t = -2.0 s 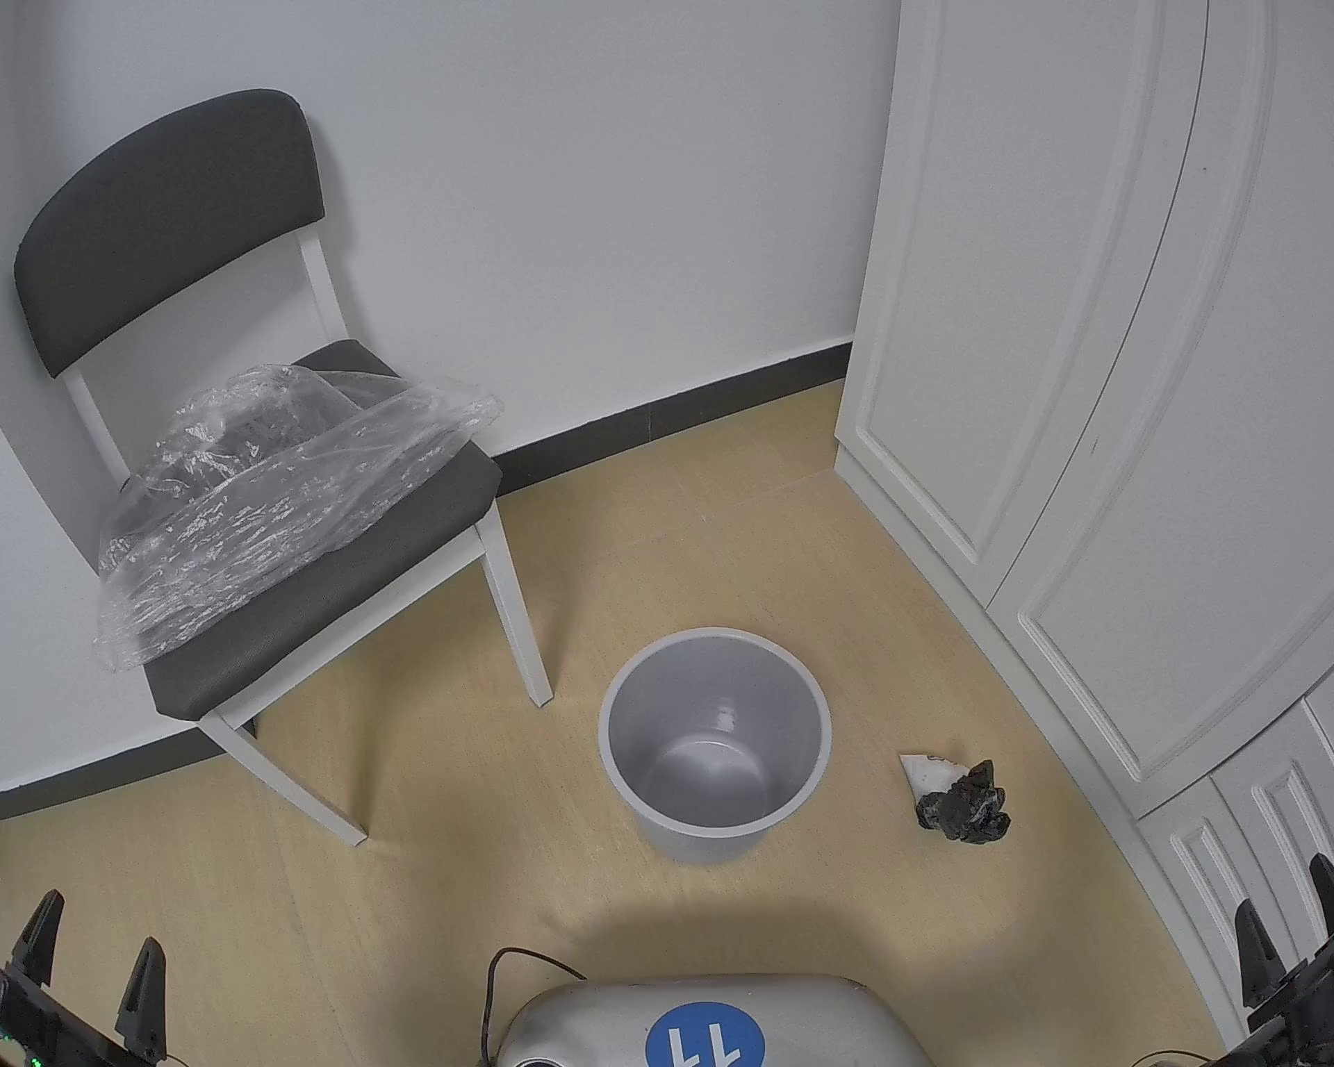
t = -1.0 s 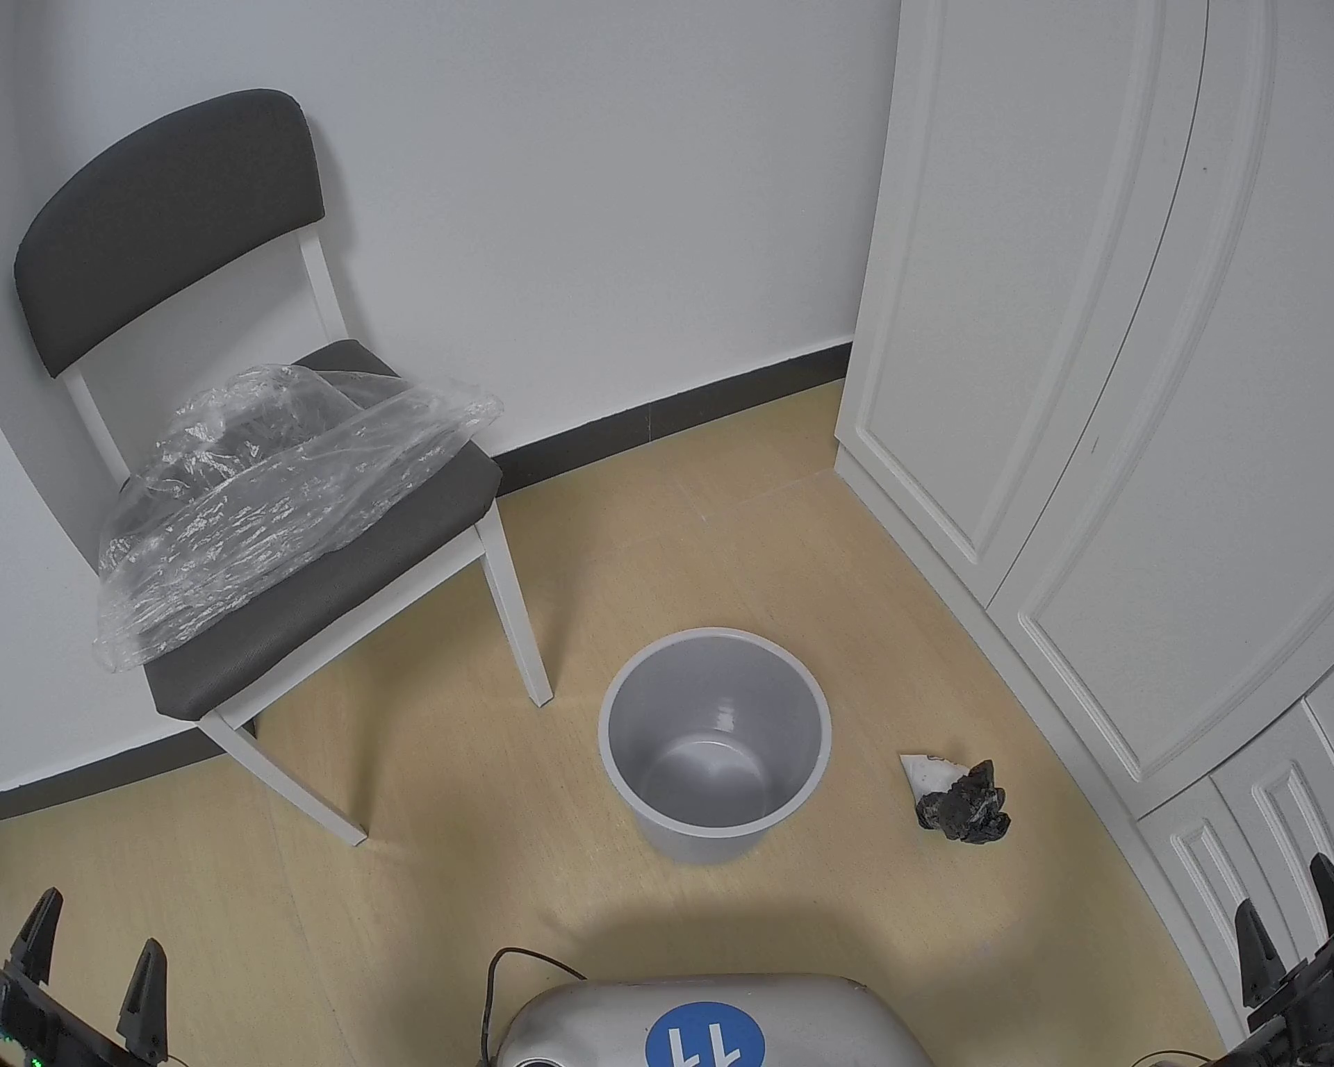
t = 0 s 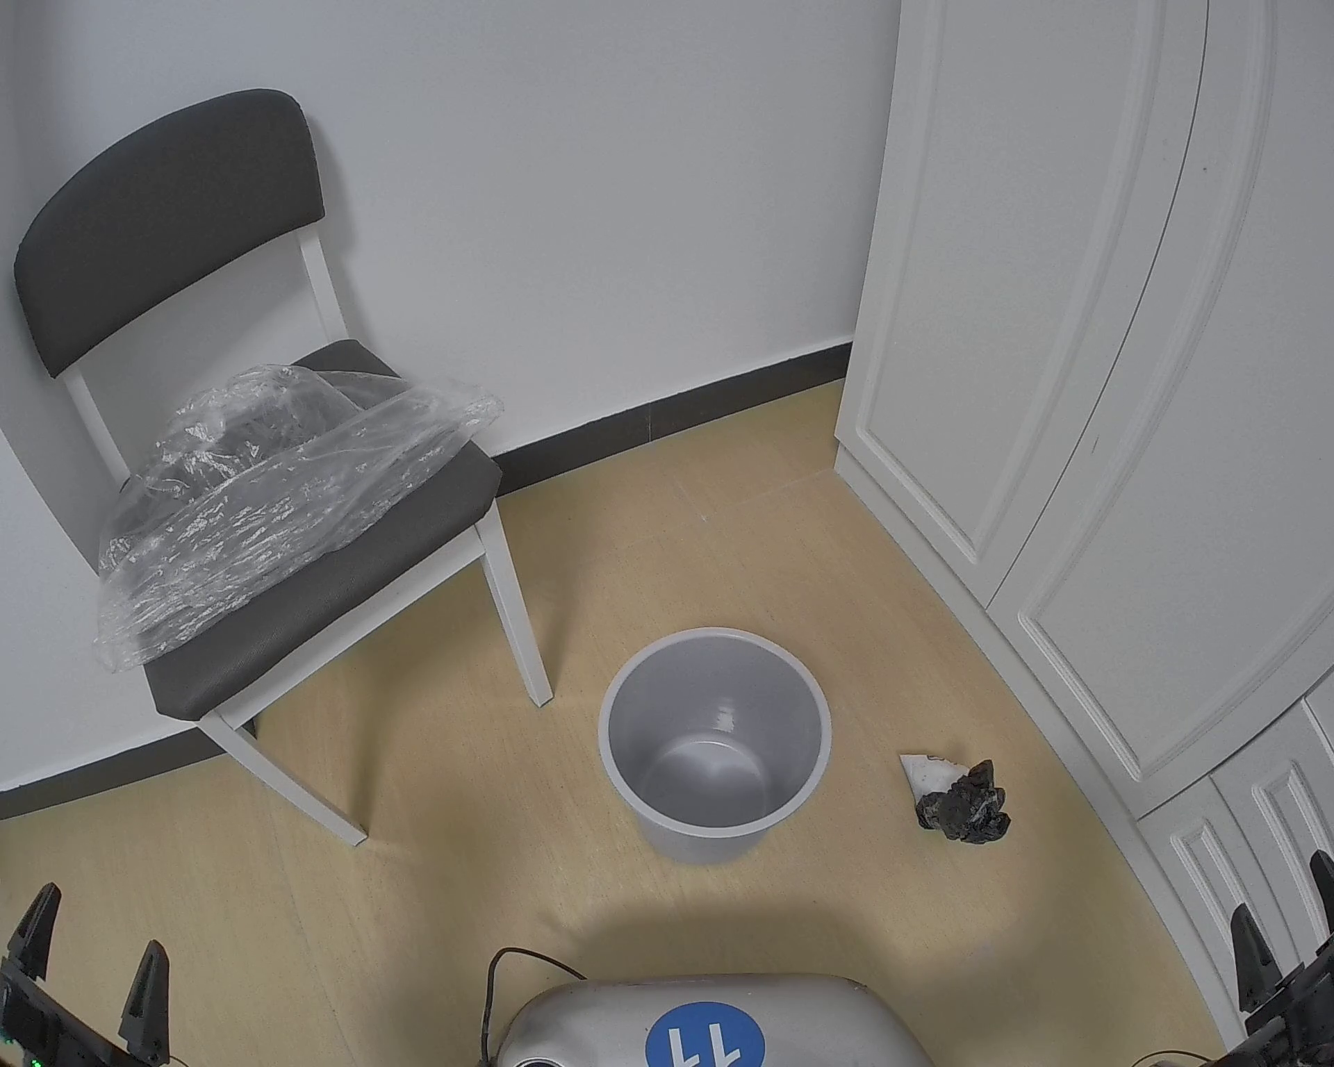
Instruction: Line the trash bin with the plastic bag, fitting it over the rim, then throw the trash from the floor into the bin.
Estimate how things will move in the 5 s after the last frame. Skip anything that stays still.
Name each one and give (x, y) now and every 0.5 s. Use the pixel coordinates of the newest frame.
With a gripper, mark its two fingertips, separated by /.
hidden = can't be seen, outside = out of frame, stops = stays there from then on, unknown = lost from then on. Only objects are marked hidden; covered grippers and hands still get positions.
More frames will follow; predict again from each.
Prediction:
robot's left gripper: (56, 890)/(154, 943) outside/(86, 894) (39, 746)/(142, 805) (86, 685)/(187, 733) (102, 603)/(196, 635) (105, 597)/(196, 619) (73, 552)/(158, 547) (46, 509)/(126, 487) (79, 563)/(164, 561) (62, 590)/(146, 602) (40, 602)/(119, 619)
robot's right gripper: (1242, 908)/(1314, 857) (1297, 857)/outside outside (1287, 407)/outside (1236, 434)/(1302, 488) (1201, 431)/(1271, 484) (1197, 431)/(1268, 484) (1203, 409)/(1272, 469) (1200, 414)/(1269, 473) (1195, 426)/(1265, 482) (1187, 436)/(1258, 489)

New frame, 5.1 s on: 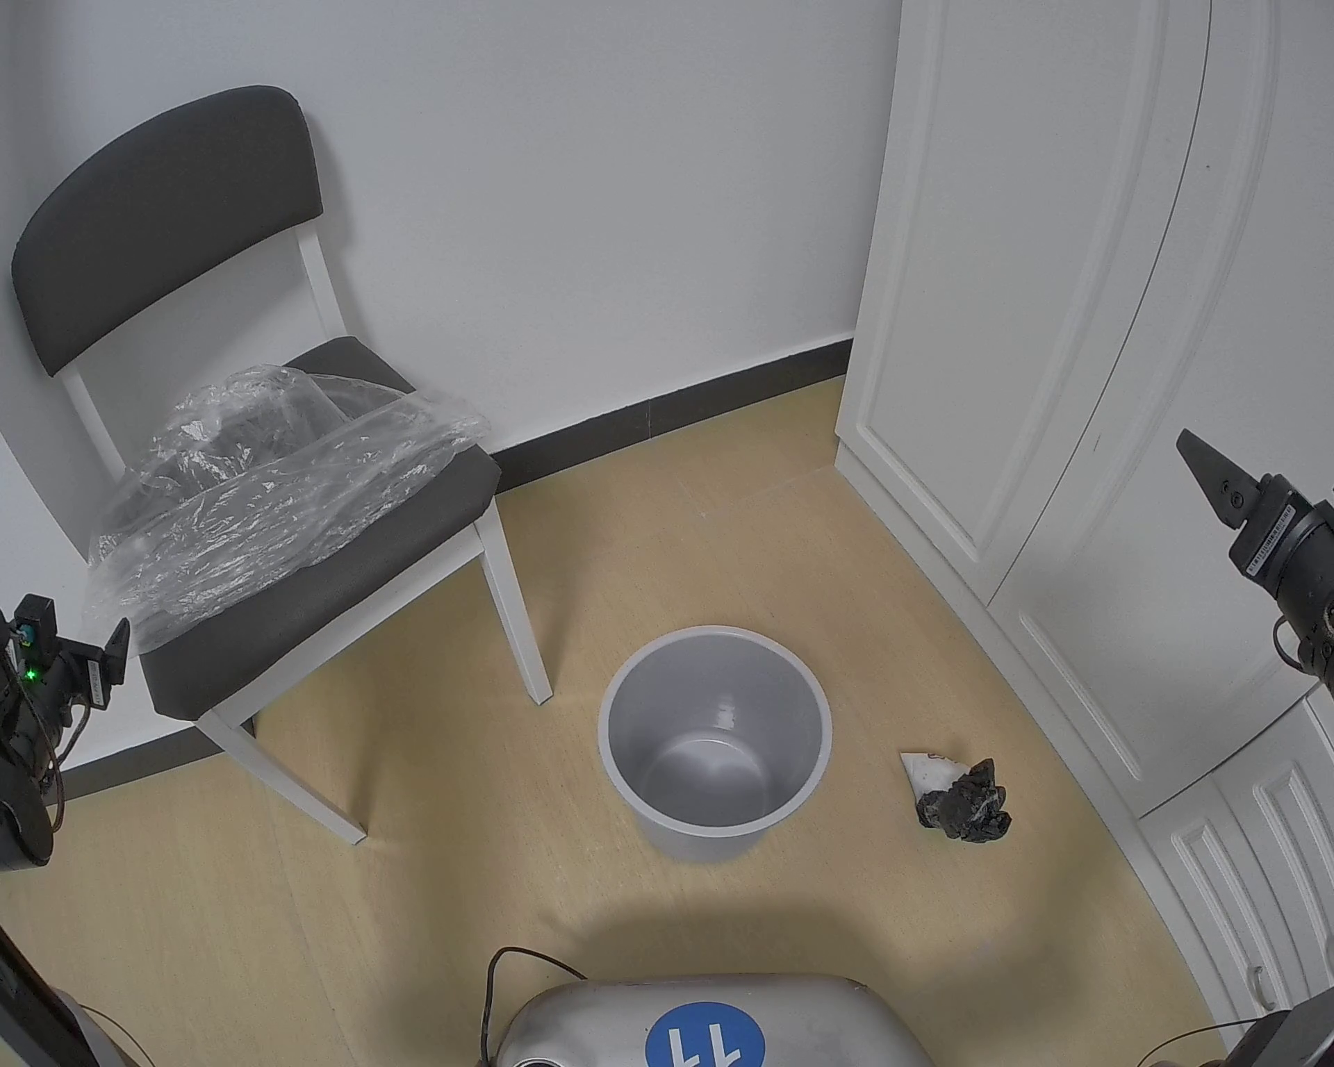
clear plastic bag: (265, 494) (265, 494) (265, 493) (268, 492) (272, 491) (276, 490) (293, 494) (363, 515) (444, 542) (561, 576) (620, 543)
robot's left gripper: (42, 607)/(121, 625) (55, 612)/(133, 628) (61, 601)/(137, 607) (72, 552)/(149, 542) (85, 568)/(161, 559) (91, 572)/(164, 564) (137, 570)/(142, 570) (206, 537)/(211, 536) (357, 472)/(363, 472) (411, 268)/(419, 265) (432, 226)/(441, 222)
robot's right gripper: (1186, 437)/(1257, 490) (1180, 438)/(1252, 491) (1180, 438)/(1252, 491) (1181, 434)/(1252, 488) (1180, 435)/(1252, 489) (1180, 436)/(1252, 489) (1172, 442)/(1245, 495) (1109, 484)/(1188, 529) (1025, 617)/(1119, 627) (964, 767)/(1065, 739) (928, 774)/(1034, 731)

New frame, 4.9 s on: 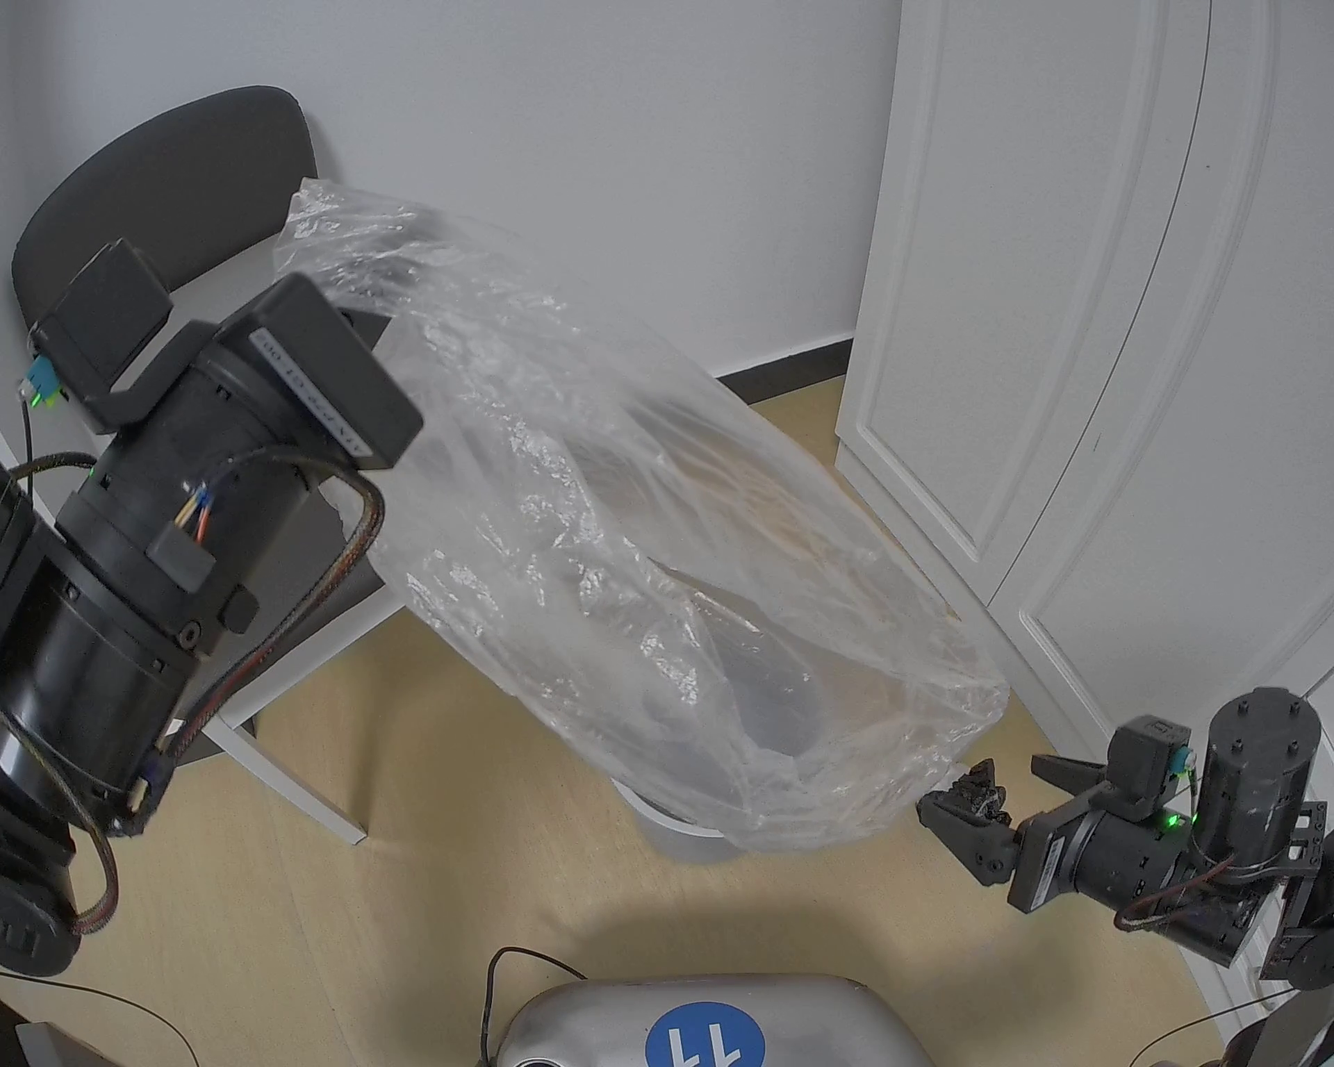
clear plastic bag: (621, 544) (616, 541) (611, 538) (609, 533) (609, 533) (598, 521) (583, 516) (571, 514) (573, 518) (585, 537) (669, 597)
robot's left gripper: (423, 226)/(432, 222) (450, 228)/(459, 224) (449, 214)/(458, 209) (440, 205)/(449, 200) (435, 205)/(445, 199) (420, 198)/(430, 193) (410, 183)/(419, 177) (412, 183)/(421, 177) (412, 183)/(421, 177) (430, 209)/(439, 203) (498, 336)/(509, 335)
robot's right gripper: (931, 803)/(1034, 762) (934, 769)/(1043, 691) (838, 758)/(962, 701) (831, 739)/(958, 692) (888, 706)/(1011, 662) (917, 680)/(1033, 645) (908, 667)/(1018, 641) (838, 704)/(951, 676) (816, 714)/(931, 685) (880, 683)/(886, 682) (967, 564)/(973, 563)

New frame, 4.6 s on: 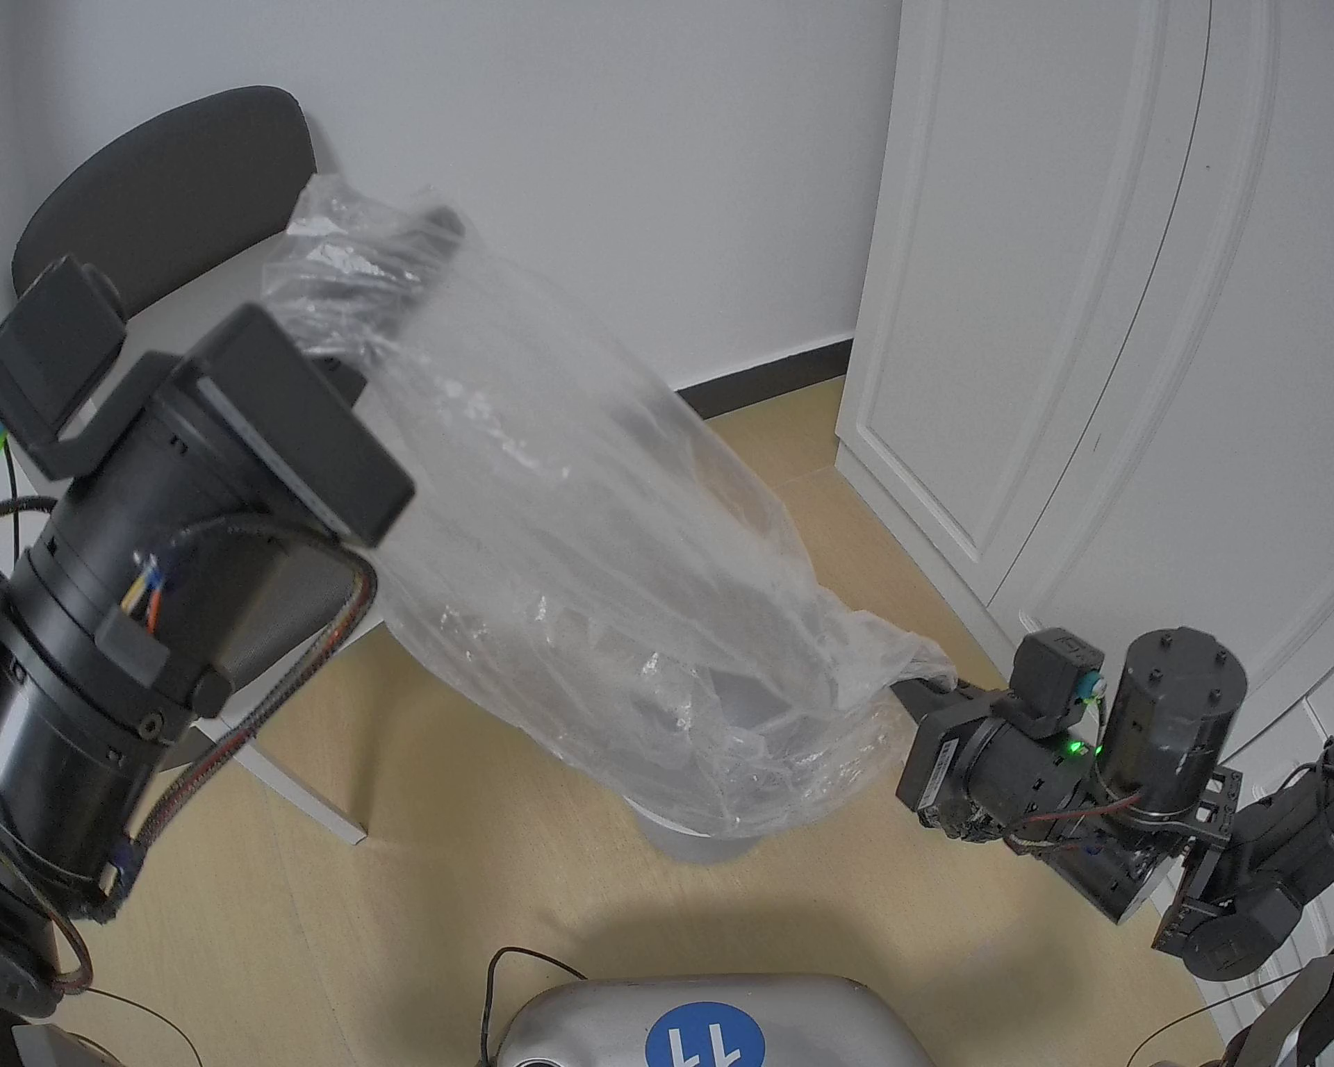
clear plastic bag: (588, 542) (689, 611) (776, 673) (840, 725) (842, 793) (850, 809) (869, 803) (892, 738) (872, 690) (832, 682) (798, 697)
robot's left gripper: (441, 230)/(450, 226) (511, 359)/(522, 357) (581, 489)/(592, 490) (586, 704)/(594, 709) (589, 710)/(597, 717) (704, 749)/(713, 756) (819, 743)/(829, 748) (766, 617)/(774, 620) (755, 581)/(762, 582) (725, 602)/(732, 603) (701, 624)/(708, 625)
robot's right gripper: (890, 666)/(896, 664) (979, 562)/(984, 562) (1049, 544)/(1055, 545) (1103, 525)/(1108, 526) (1092, 636)/(1098, 634) (1030, 644)/(1036, 642) (969, 687)/(975, 685) (976, 600)/(982, 598) (890, 525)/(895, 526) (856, 548)/(861, 550) (819, 584)/(824, 585)

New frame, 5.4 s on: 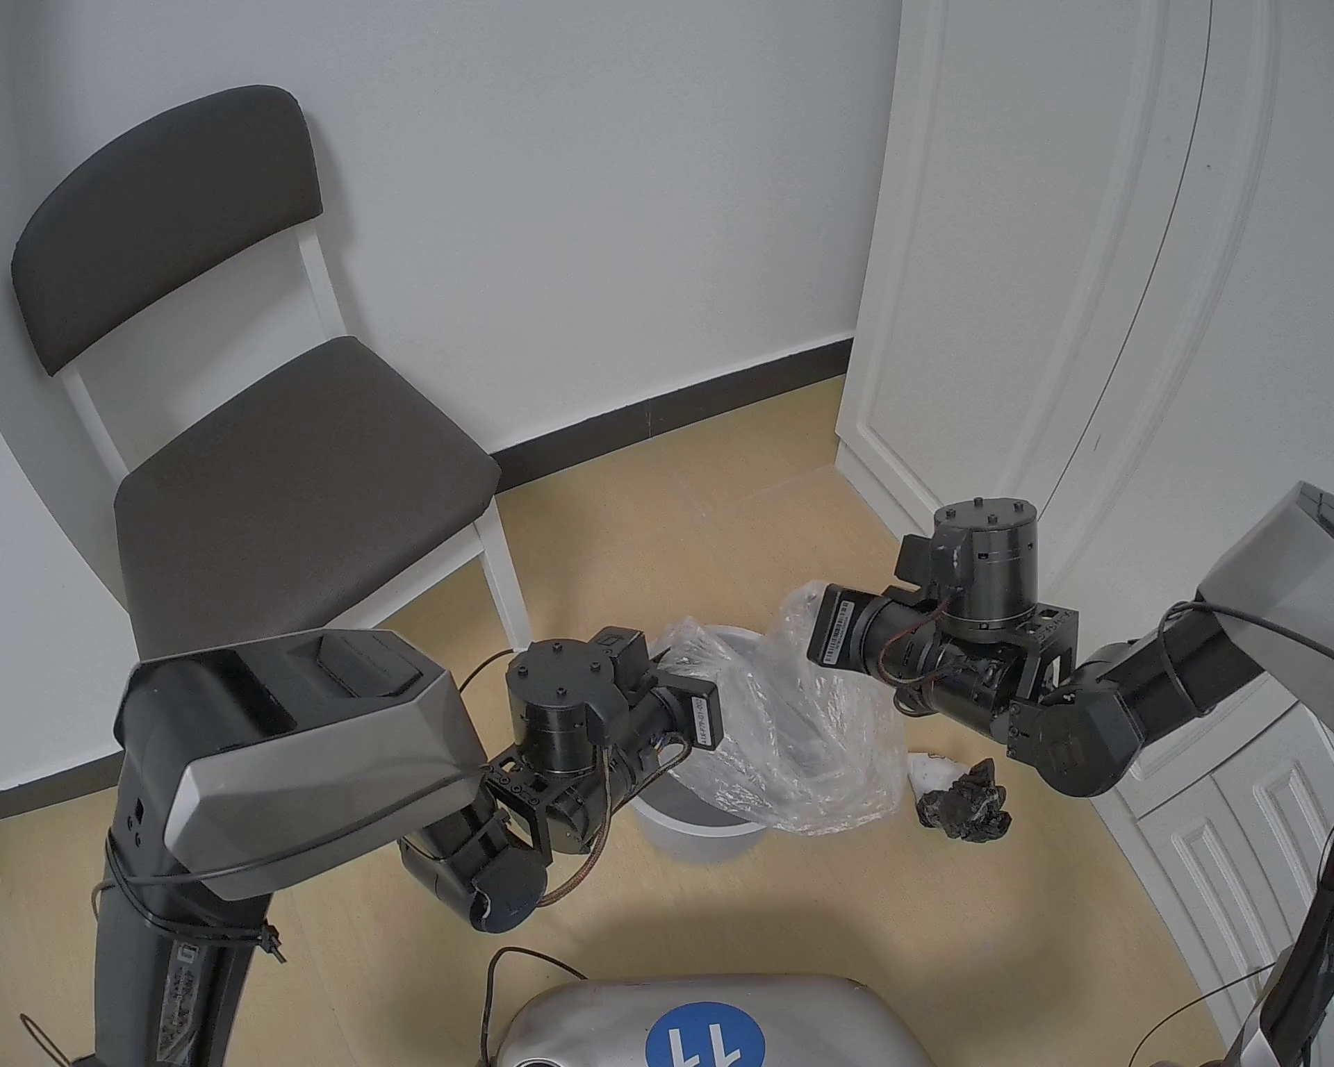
clear plastic bag: (788, 717) (760, 728) (751, 734) (748, 735) (753, 729) (742, 746) (728, 776) (730, 796) (730, 804) (726, 797) (722, 790)
robot's left gripper: (695, 642)/(700, 644) (674, 646)/(679, 646) (674, 646)/(679, 645) (667, 645)/(672, 645) (662, 642)/(667, 642) (607, 686)/(612, 687) (564, 739)/(569, 741) (548, 776)/(554, 779) (538, 807)/(543, 810) (552, 829)/(557, 832) (567, 761)/(572, 763)
robot's right gripper: (811, 603)/(816, 604) (799, 622)/(803, 623) (782, 626)/(786, 628) (747, 674)/(751, 675) (792, 648)/(796, 650) (853, 659)/(857, 659) (910, 689)/(915, 687) (932, 716)/(936, 714) (945, 738)/(949, 735) (932, 763)/(935, 760) (898, 744)/(902, 742)

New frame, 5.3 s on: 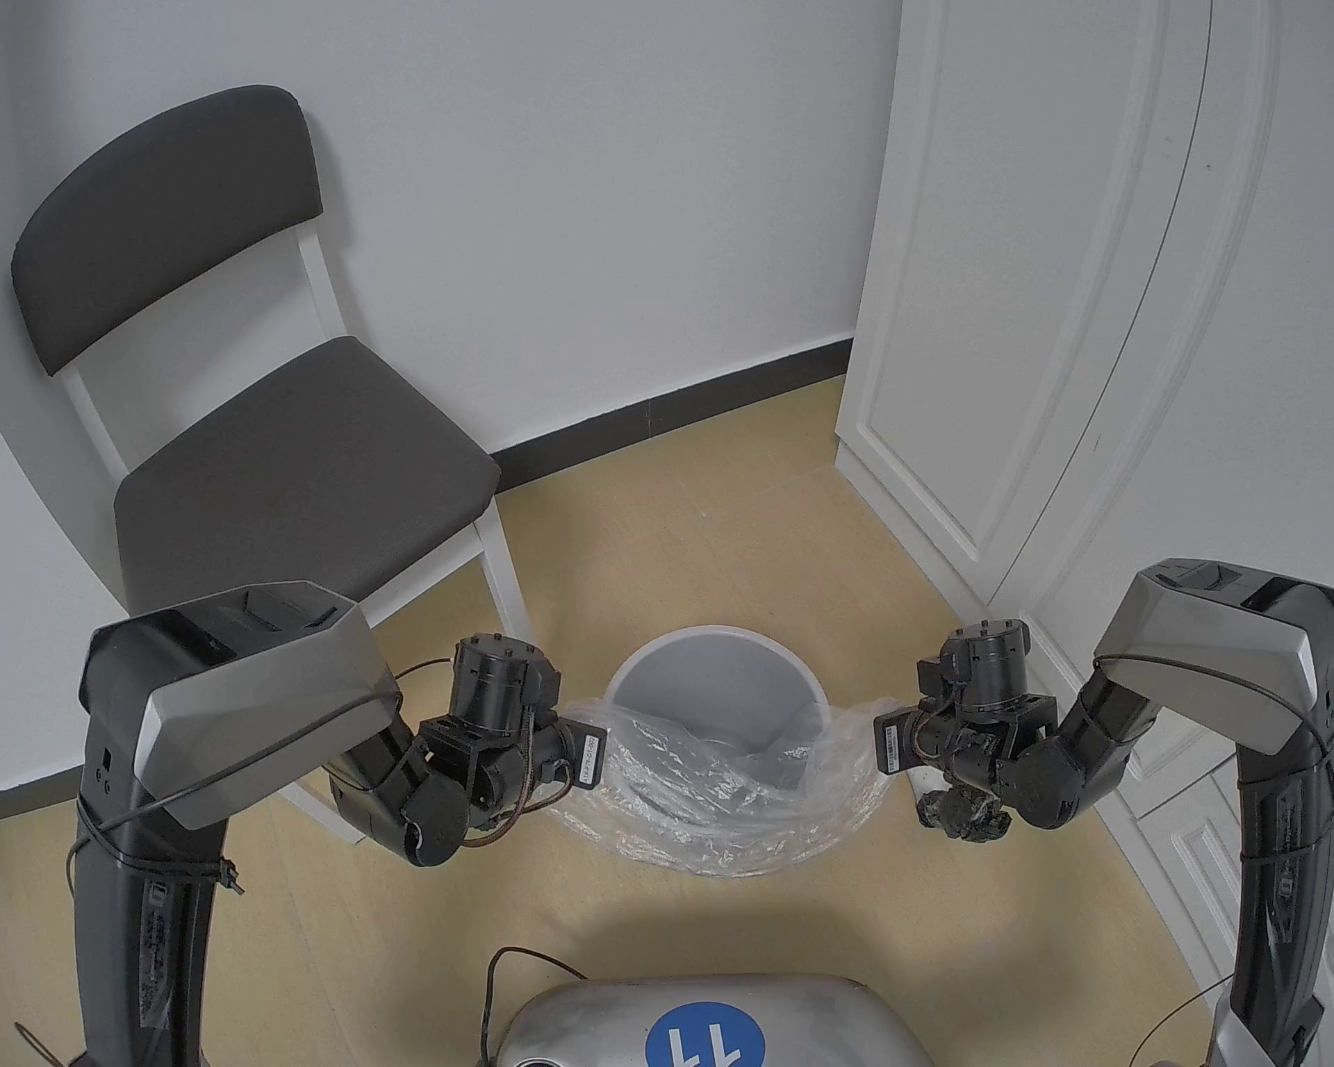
robot's left gripper: (574, 720)/(580, 721) (541, 693)/(546, 694) (550, 715)/(555, 716) (550, 710)/(555, 711) (558, 719)/(563, 720) (561, 706)/(566, 707) (561, 705)/(566, 706) (561, 712)/(566, 714) (549, 728)/(575, 735) (503, 722)/(591, 752) (493, 723)/(581, 767)
robot's right gripper: (888, 714)/(893, 712) (893, 711)/(897, 710) (923, 727)/(927, 725) (928, 738)/(932, 735) (918, 743)/(922, 741) (884, 768)/(951, 732) (887, 789)/(944, 743) (861, 725)/(936, 691) (765, 775)/(858, 728) (755, 801)/(845, 745) (754, 811)/(843, 754)

